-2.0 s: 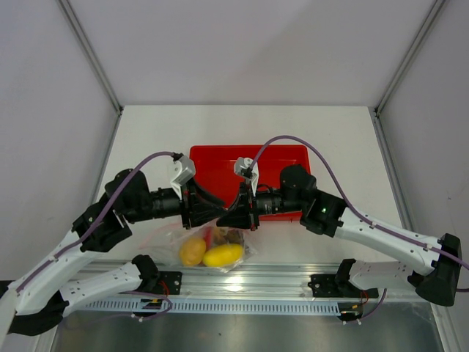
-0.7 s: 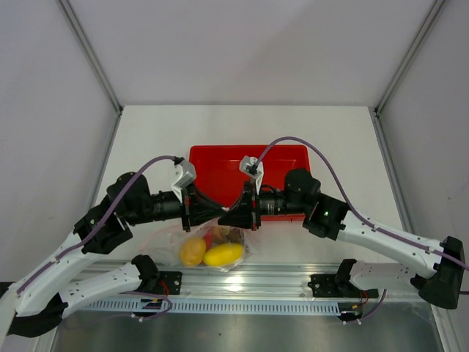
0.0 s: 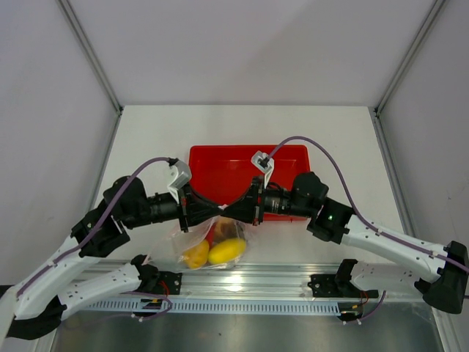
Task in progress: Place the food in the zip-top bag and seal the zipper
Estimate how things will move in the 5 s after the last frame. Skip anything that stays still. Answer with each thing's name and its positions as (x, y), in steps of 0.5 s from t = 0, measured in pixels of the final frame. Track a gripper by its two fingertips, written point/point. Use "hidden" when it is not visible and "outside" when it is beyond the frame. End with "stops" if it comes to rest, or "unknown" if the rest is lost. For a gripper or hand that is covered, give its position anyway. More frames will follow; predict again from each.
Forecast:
clear zip-top bag filled with food: (204, 246) (205, 250) (204, 248) (206, 246) (207, 242) (206, 248) (207, 249) (207, 250) (208, 248) (213, 240) (219, 237)
robot's left gripper: (223, 210)/(223, 210) (223, 211)/(223, 211) (226, 214)/(226, 214) (224, 210)/(224, 210) (219, 211)/(219, 211) (218, 220)/(218, 220) (218, 221)/(218, 221) (219, 222)/(219, 222) (220, 221)/(220, 221) (206, 222)/(206, 223) (186, 231)/(187, 232)
robot's right gripper: (221, 211)/(221, 211) (218, 217)/(219, 214) (220, 231)/(220, 225) (219, 216)/(219, 216) (225, 206)/(225, 206) (227, 215)/(227, 204) (225, 223)/(225, 213) (224, 222)/(223, 217) (223, 219)/(223, 219) (231, 206)/(231, 206) (235, 202)/(235, 202)

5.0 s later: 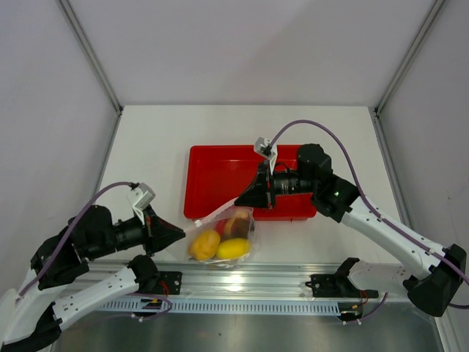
clear zip-top bag filled with food: (220, 237) (219, 235) (219, 234) (217, 234) (216, 234) (214, 235) (213, 235) (205, 237) (182, 238) (166, 228) (149, 215)
robot's left gripper: (184, 231)/(185, 233) (176, 226)/(186, 238) (196, 209)/(208, 225) (201, 213)/(207, 222) (202, 218)/(202, 218) (184, 226)/(184, 226) (171, 235)/(171, 235) (161, 238)/(161, 238) (130, 225)/(130, 225) (126, 206)/(127, 206) (97, 198)/(101, 197)
robot's right gripper: (235, 202)/(235, 202) (234, 201)/(234, 201) (234, 202)/(234, 202) (234, 202)/(234, 202) (233, 203)/(233, 203) (233, 202)/(233, 202) (233, 202)/(233, 202) (230, 203)/(230, 203) (196, 206)/(196, 206) (173, 187)/(173, 187) (162, 172)/(162, 172)

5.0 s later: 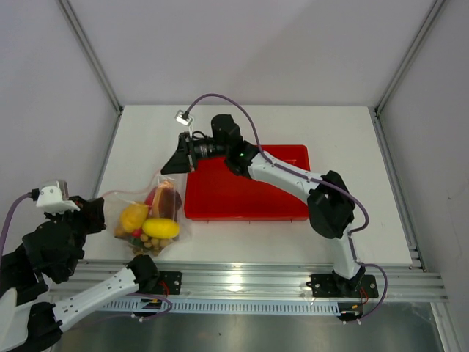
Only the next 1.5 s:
clear zip-top bag filled with food: (149, 216) (147, 200) (150, 195) (155, 195)
robot's left gripper: (97, 198)/(101, 197) (81, 193)/(114, 185) (82, 187)/(114, 180) (97, 187)/(128, 184)
robot's right gripper: (162, 172)/(162, 172) (162, 158)/(162, 158) (167, 154)/(167, 154) (168, 143)/(179, 143)

